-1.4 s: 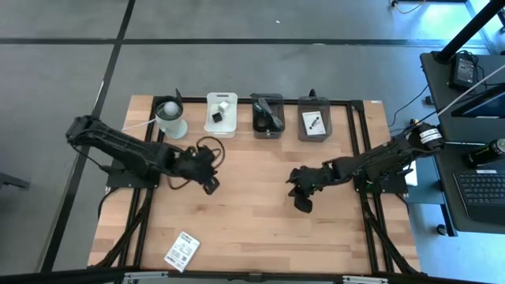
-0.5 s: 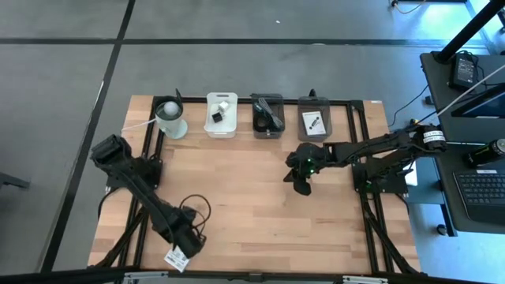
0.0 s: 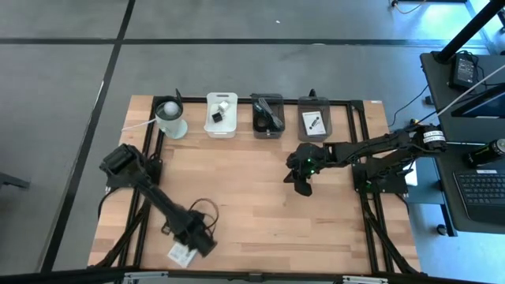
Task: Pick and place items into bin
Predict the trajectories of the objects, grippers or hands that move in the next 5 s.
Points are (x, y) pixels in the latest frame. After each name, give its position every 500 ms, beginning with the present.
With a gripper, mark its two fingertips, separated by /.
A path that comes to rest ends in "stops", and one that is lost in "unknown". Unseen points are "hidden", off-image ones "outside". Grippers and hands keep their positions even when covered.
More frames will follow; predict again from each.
flat white box with printed label: (184, 249) (198, 226) (212, 202) (226, 179) (226, 179) (226, 179) (225, 179) (224, 179) (224, 179) (216, 178) (218, 178)
robot's left gripper: (187, 240)/(190, 242) (217, 197)/(220, 198) (229, 169)/(230, 170) (214, 164)/(214, 164) (215, 168)/(216, 169) (215, 170)/(217, 173) stops
robot's right gripper: (284, 182)/(284, 182) (284, 182)/(284, 182) (282, 179)/(282, 179) (265, 167)/(266, 166) (246, 173)/(247, 173) (243, 179)/(247, 178) (244, 180)/(248, 179) (244, 179)/(248, 178) stops

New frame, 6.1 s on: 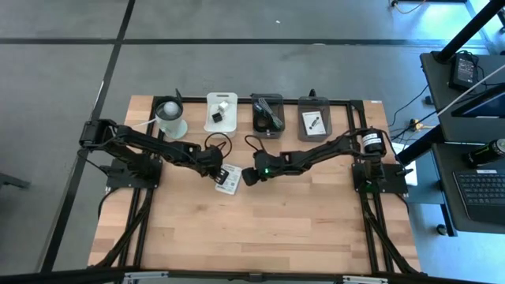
flat white box with printed label: (228, 179) (228, 179) (229, 179) (229, 179) (228, 179) (228, 179) (228, 178) (229, 179) (230, 180) (256, 165) (282, 144)
robot's left gripper: (220, 173)/(221, 173) (220, 172)/(221, 173) (221, 171)/(222, 172) (221, 172)/(222, 172) (221, 173)/(222, 174) (221, 173)/(222, 174) (221, 173)/(222, 174) (223, 173)/(224, 174) (224, 170)/(224, 171) (223, 155)/(223, 155) (222, 147)/(223, 147)
robot's right gripper: (245, 177)/(249, 176) (245, 177)/(249, 176) (245, 177)/(249, 176) (244, 180)/(250, 177) (243, 179)/(251, 175) (238, 177)/(246, 174) (233, 179)/(240, 178) (233, 180)/(238, 179) (236, 181)/(237, 181) (259, 167)/(260, 167) (302, 116)/(303, 116)

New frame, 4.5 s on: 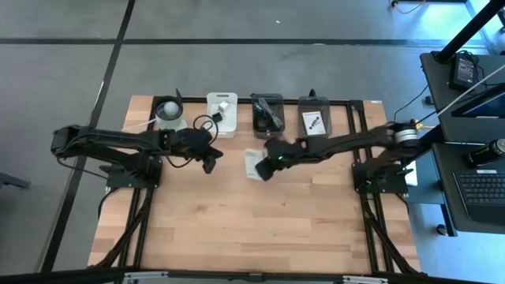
flat white box with printed label: (256, 165) (282, 144) (309, 123) (313, 121) stops
robot's left gripper: (223, 155)/(223, 155) (222, 147)/(223, 147) (220, 138)/(220, 139) (220, 139)/(221, 140) (221, 138)/(221, 139) (218, 132)/(218, 132) (222, 149)/(222, 150) (214, 162)/(214, 163) (199, 162)/(199, 163) (199, 170)/(198, 171) (200, 167)/(200, 169)
robot's right gripper: (259, 167)/(260, 167) (302, 116)/(303, 116) (318, 113)/(320, 112) (315, 118)/(319, 117) (319, 111)/(326, 108) (307, 119)/(307, 118) (288, 142)/(288, 142) (278, 150)/(278, 150) (277, 151)/(277, 150) (278, 150)/(278, 150) (279, 161)/(279, 161)

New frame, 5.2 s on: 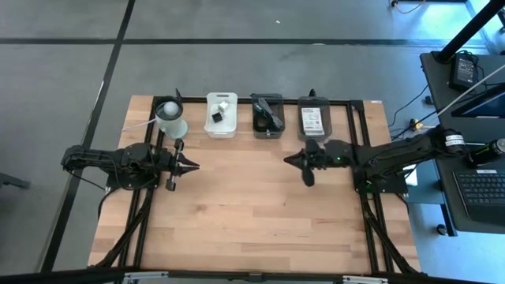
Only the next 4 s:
robot's right gripper: (283, 161)/(283, 161) (304, 160)/(304, 160) (323, 152)/(323, 152) (319, 157)/(319, 157) (317, 161)/(317, 160) stops

